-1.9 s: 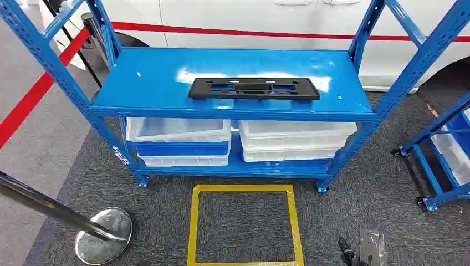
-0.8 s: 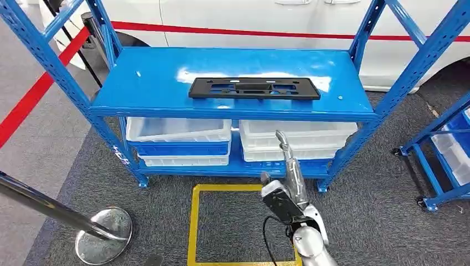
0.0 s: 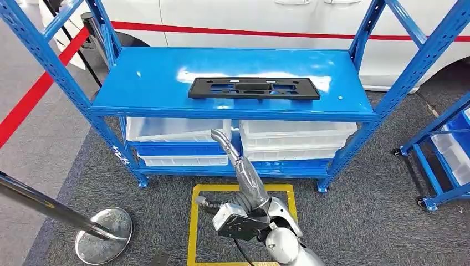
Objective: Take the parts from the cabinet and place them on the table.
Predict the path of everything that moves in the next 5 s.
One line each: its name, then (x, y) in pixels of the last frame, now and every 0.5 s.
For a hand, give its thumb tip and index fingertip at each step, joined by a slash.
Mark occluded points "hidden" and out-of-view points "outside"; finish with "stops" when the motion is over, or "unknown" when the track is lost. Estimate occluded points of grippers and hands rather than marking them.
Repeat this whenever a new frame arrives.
black license plate holder: (254, 88) (256, 88) (258, 88) (247, 88) (252, 88) (246, 90) (253, 93) (248, 95) (256, 101) (255, 110) (250, 120)
right robot hand: (198, 199)/(211, 132) (198, 200)/(211, 133) (201, 203)/(211, 137) (202, 198)/(213, 133) (204, 197)/(215, 133) (206, 197)/(218, 133) (206, 202)/(216, 138) (209, 199)/(220, 136) (215, 193)/(225, 132) (218, 191)/(228, 130) (220, 190)/(230, 129)

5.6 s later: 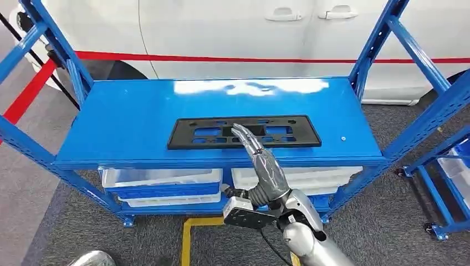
black license plate holder: (244, 132) (251, 143) (244, 154) (245, 165) (240, 175) (242, 180) (232, 181) (242, 178) (251, 169) (256, 163) (248, 159)
right robot hand: (222, 189)/(232, 129) (222, 189)/(231, 131) (222, 193)/(227, 136) (221, 195)/(220, 141) (224, 199)/(219, 147) (228, 203)/(218, 154) (231, 205)/(219, 159) (233, 200)/(225, 156) (240, 188)/(233, 156) (242, 173)/(238, 159) (240, 166)/(235, 153)

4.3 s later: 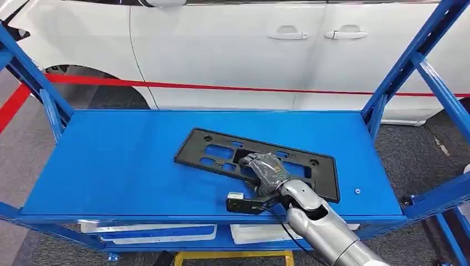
black license plate holder: (259, 164) (251, 161) (230, 158) (203, 165) (194, 172) (194, 174) (195, 174) (197, 172) (198, 169) (201, 167) (205, 165)
right robot hand: (243, 176)/(239, 162) (241, 169)/(236, 155) (230, 168)/(221, 156) (214, 176)/(201, 165) (208, 182)/(193, 170) (208, 183)/(193, 171) (208, 183)/(194, 171) (209, 181)/(195, 168) (211, 178)/(197, 165) (213, 176)/(199, 162) (217, 174)/(203, 159)

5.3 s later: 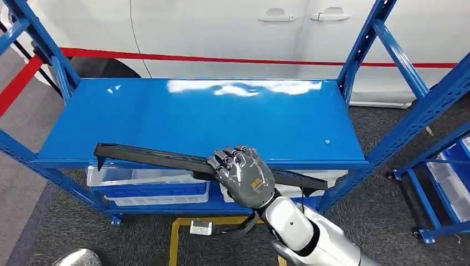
black license plate holder: (210, 168) (210, 167) (208, 169) (205, 174) (198, 174) (195, 175) stops
right robot hand: (221, 176)/(208, 162) (221, 177)/(208, 162) (221, 179)/(208, 163) (220, 182)/(207, 167) (213, 182)/(200, 166) (212, 182)/(198, 165) (211, 182)/(198, 165) (210, 183)/(198, 165) (210, 183)/(198, 166) (211, 184)/(200, 167) (213, 185)/(205, 167)

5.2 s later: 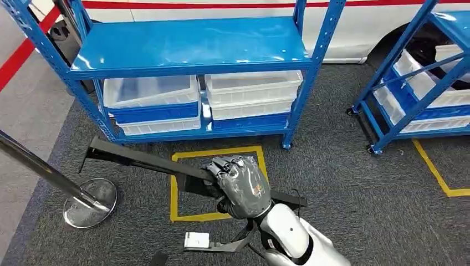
black license plate holder: (195, 177) (201, 179) (208, 182) (213, 185) (217, 185) (221, 185) (225, 185) (232, 186) (239, 186) (249, 186) (261, 185)
right robot hand: (214, 186)/(206, 168) (220, 187)/(216, 170) (227, 192)/(227, 175) (234, 196)/(239, 181) (238, 197)/(246, 183) (241, 197)/(251, 183) (245, 198)/(256, 184) (251, 198)/(264, 185) (257, 198)/(271, 186) (267, 199)/(279, 188) (279, 200)/(288, 190)
human hand on the right: outside outside outside outside outside outside outside outside (442, 98)/(446, 104) (414, 85)/(418, 91) (366, 65)/(371, 69)

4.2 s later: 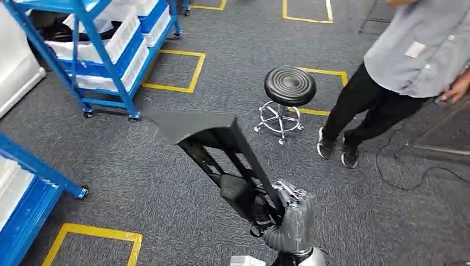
black license plate holder: (242, 187) (254, 185) (265, 184) (273, 182) (275, 183) (276, 184) (275, 184) (275, 185) (271, 186) (266, 187) (255, 187)
right robot hand: (260, 198)/(274, 187) (272, 200)/(283, 188) (283, 201)/(292, 190) (290, 200)/(297, 190) (293, 201)/(300, 192) (295, 203)/(301, 194) (294, 204)/(301, 195) (292, 203)/(300, 195) (289, 202)/(297, 194) (285, 202)/(293, 192) (275, 201)/(286, 192)
human hand on the right: (442, 98)/(446, 104) (395, 77)/(399, 82) (347, 57)/(352, 61) (300, 46)/(305, 48) (268, 40)/(272, 43) (223, 38)/(227, 43) (192, 37)/(195, 42) (148, 47)/(152, 51) (106, 57)/(111, 61) (62, 75)/(66, 80) (35, 84)/(39, 89)

